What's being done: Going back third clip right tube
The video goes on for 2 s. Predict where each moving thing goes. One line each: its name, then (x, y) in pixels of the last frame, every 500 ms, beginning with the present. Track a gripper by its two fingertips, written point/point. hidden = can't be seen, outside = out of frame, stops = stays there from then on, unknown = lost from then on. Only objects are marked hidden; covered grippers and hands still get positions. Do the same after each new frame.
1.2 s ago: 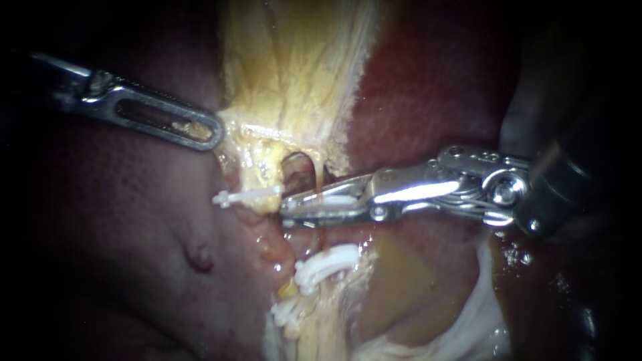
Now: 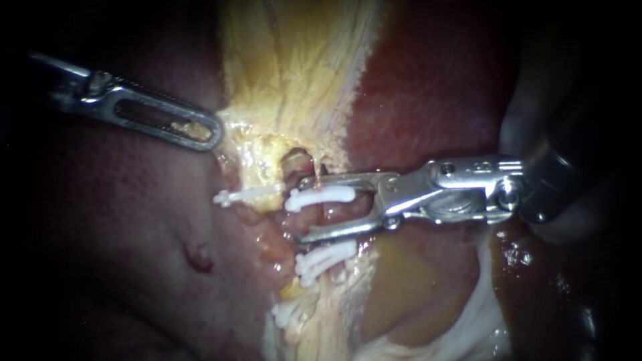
white surgical clip: (320, 197) (319, 196) (317, 196) (331, 196) (337, 197)
white surgical clip: (250, 196) (250, 196) (250, 196) (278, 208) (296, 216)
yellow gallbladder with tubes: (293, 81) (293, 81) (293, 81) (306, 87) (312, 91)
left gripper: (221, 131)/(218, 137) (220, 131)/(217, 137) (220, 131)/(217, 137) (258, 149)/(254, 155) (281, 162)/(277, 168)
right gripper: (300, 183)/(297, 242) (340, 179)/(339, 242) (379, 175)/(381, 243) (392, 171)/(395, 239) (393, 170)/(396, 238)

